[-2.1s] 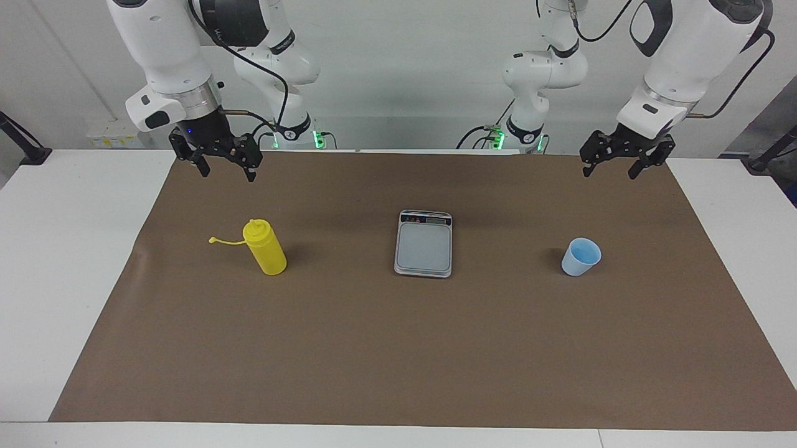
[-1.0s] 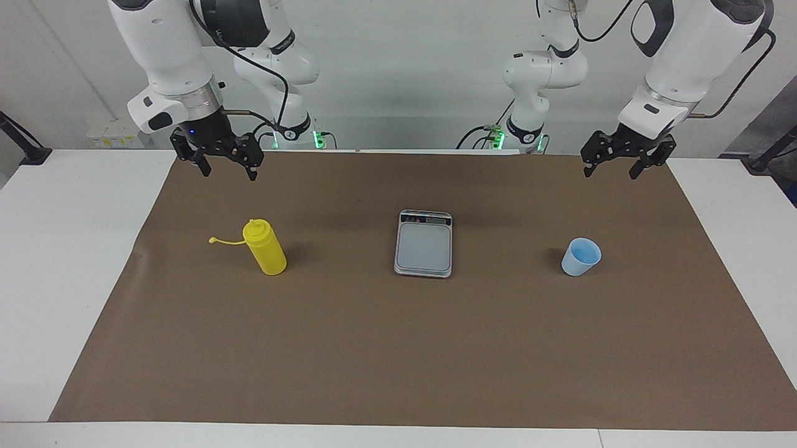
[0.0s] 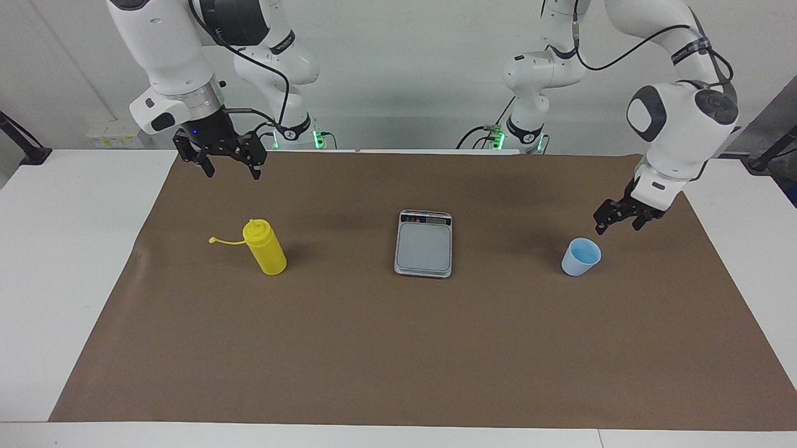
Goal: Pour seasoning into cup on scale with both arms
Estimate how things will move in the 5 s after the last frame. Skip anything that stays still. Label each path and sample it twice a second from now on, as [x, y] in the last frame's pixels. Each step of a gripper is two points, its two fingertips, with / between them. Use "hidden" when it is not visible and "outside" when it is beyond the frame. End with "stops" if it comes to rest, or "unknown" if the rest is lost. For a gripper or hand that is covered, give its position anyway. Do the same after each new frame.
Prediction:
blue plastic cup: [580, 256] [580, 256] [580, 256] [580, 256] [583, 243] [503, 231] [436, 232] [425, 238] stops
robot's left gripper: [601, 234]/[635, 229] [586, 250]/[617, 245] [583, 262]/[605, 257] [596, 261]/[597, 260] [600, 245]/[601, 245] [511, 236]/[513, 235] [444, 238]/[445, 238] [434, 244]/[435, 244] [434, 246]/[435, 246] [429, 247]/[450, 245] [480, 238]/[517, 233]

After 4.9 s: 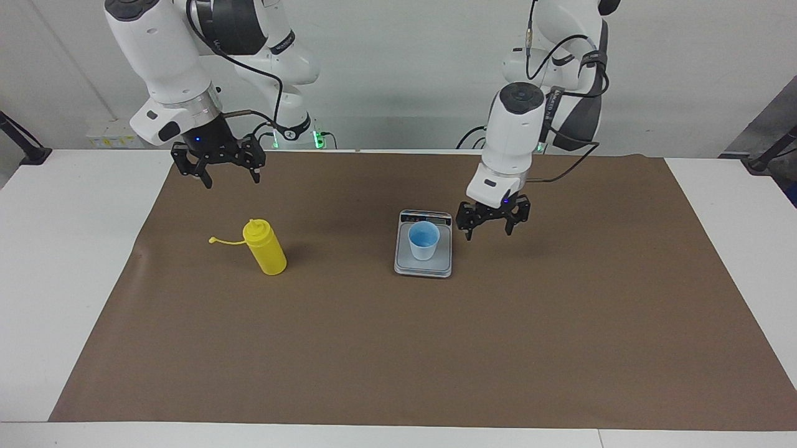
yellow squeeze bottle: [264, 248] [264, 248] [264, 248] [264, 248] [264, 248] [264, 248] [267, 248] [274, 250] [296, 252] [320, 246] [331, 244]
robot's left gripper: [471, 239]/[508, 234] [537, 229]/[577, 226] [584, 205]/[626, 205] [605, 184]/[649, 184] [603, 178]/[648, 178] [604, 178]/[648, 178] [605, 170]/[649, 170] stops
robot's right gripper: [211, 185]/[255, 180] [196, 202]/[238, 188] [198, 225]/[233, 201] [213, 239]/[240, 212] [234, 252]/[257, 225] [257, 265]/[278, 237] [273, 269]/[291, 246] [285, 273]/[299, 253] [310, 268]/[320, 250] [325, 262]/[333, 245] [330, 257]/[333, 240]

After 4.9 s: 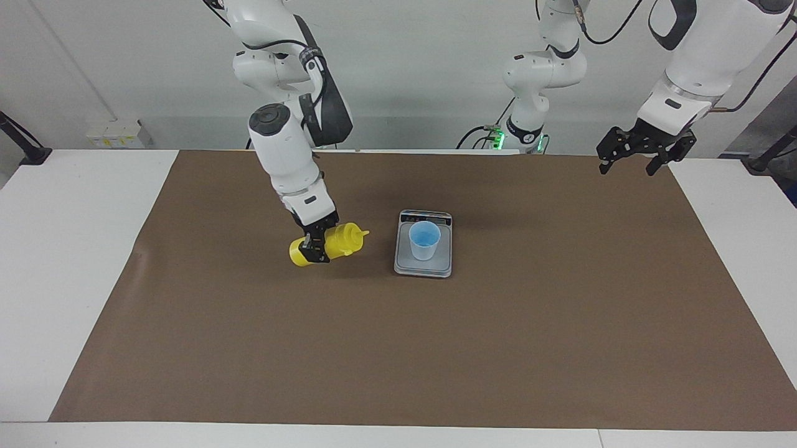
yellow squeeze bottle: [327, 245] [340, 241] [369, 243] [376, 243] [383, 241] [384, 240] [381, 239] [373, 236] [355, 232] [333, 230] [313, 233]
robot's right gripper: [328, 257]/[333, 240] [335, 260]/[336, 244] [368, 260]/[360, 247] [383, 258]/[369, 250] [393, 251]/[376, 248] [393, 252]/[376, 250] [391, 250]/[376, 249] [376, 250]/[367, 246] [348, 247]/[350, 240] [327, 247]/[336, 236] [307, 252]/[319, 237]

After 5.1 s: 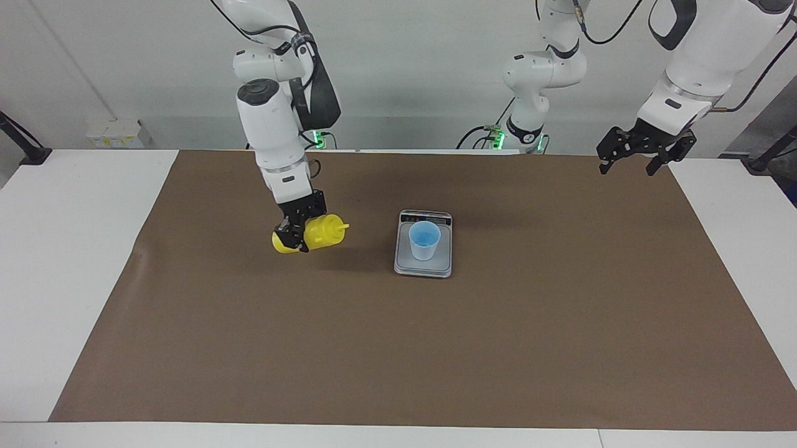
yellow squeeze bottle: [310, 234] [298, 239] [267, 249] [268, 251] [267, 253] [257, 254] stops
robot's right gripper: [304, 252]/[316, 237] [291, 261]/[304, 244] [269, 268]/[284, 251] [271, 269]/[285, 253] [256, 272]/[281, 245] [239, 269]/[263, 243] [227, 266]/[248, 239] [200, 257]/[220, 232] [189, 239]/[216, 213] [228, 227]/[261, 202] [231, 197]/[276, 184]

